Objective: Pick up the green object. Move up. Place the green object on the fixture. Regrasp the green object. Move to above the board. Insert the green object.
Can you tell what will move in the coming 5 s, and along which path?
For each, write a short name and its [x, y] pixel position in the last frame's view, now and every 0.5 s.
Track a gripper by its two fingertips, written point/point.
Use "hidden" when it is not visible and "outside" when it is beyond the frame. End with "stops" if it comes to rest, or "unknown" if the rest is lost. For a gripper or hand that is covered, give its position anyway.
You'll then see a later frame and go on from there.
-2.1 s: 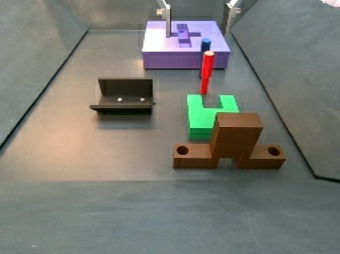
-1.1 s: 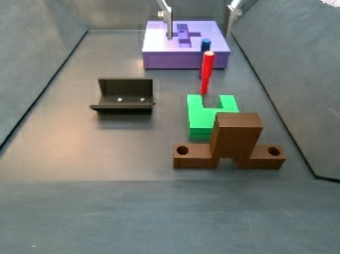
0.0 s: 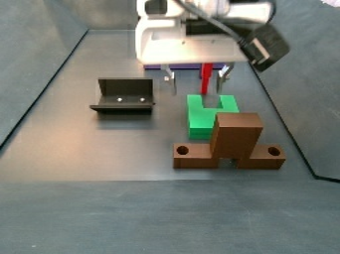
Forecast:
green U-shaped block: [213, 117] [213, 117] [213, 117] [213, 117] [210, 117] [207, 117] [203, 117] [205, 114] [207, 100] [183, 74] [164, 68]
gripper: [173, 91]/[215, 91] [171, 98]/[209, 98] [169, 108]/[206, 108] [169, 108]/[206, 108] [178, 108]/[195, 108] [177, 107]/[194, 107] [174, 107]/[190, 107] [173, 105]/[190, 105] [172, 90]/[190, 90] [154, 62]/[173, 63] [138, 49]/[157, 52]

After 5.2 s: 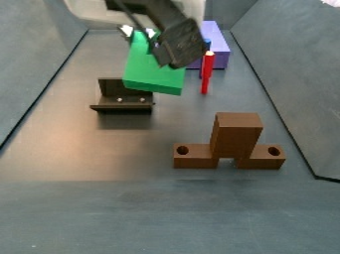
green U-shaped block: [157, 65] [142, 62] [134, 72] [129, 81] [124, 82] [120, 83] [119, 84] [122, 84] stops
gripper: [130, 46]/[149, 49] [112, 32]/[132, 35] [106, 56]/[125, 58] [102, 63]/[120, 63] [91, 55]/[109, 56] [87, 56]/[105, 57] [92, 64]/[110, 65] [83, 65]/[122, 67] [84, 65]/[123, 67] [87, 64]/[126, 65] [75, 51]/[118, 44]

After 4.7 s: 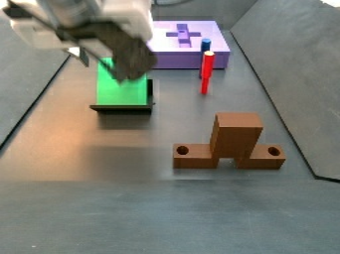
gripper: [86, 61]/[126, 60] [66, 38]/[112, 31] [51, 25]/[103, 24] [54, 20]/[107, 21] [69, 37]/[114, 36] [80, 52]/[121, 49] [85, 54]/[124, 49] [85, 61]/[123, 57] [89, 69]/[126, 63] [89, 76]/[125, 70] [98, 74]/[115, 71]

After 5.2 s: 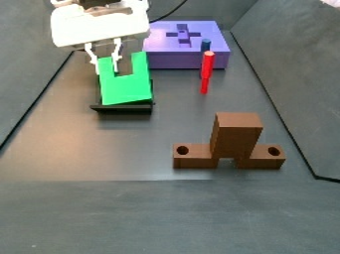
green U-shaped block: [125, 81] [125, 79] [120, 50] [116, 21] [110, 2] hidden hidden hidden hidden [182, 1] [186, 5]
gripper: [99, 74]/[115, 72] [99, 73]/[116, 71] [100, 73]/[117, 70] [89, 35]/[108, 33] outside outside outside outside outside outside outside

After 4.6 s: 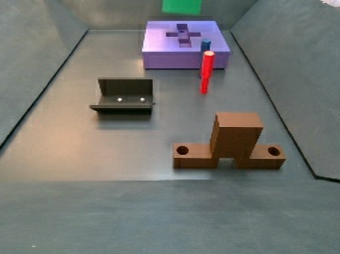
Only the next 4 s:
green U-shaped block: [182, 1] [187, 6] [188, 14] [185, 16] stops
gripper: outside outside [168, 4]/[181, 5] [164, 8]/[177, 8] [164, 9]/[177, 9] [168, 7]/[181, 7] [161, 7]/[174, 8] [163, 7]/[176, 8] [165, 9]/[178, 9]

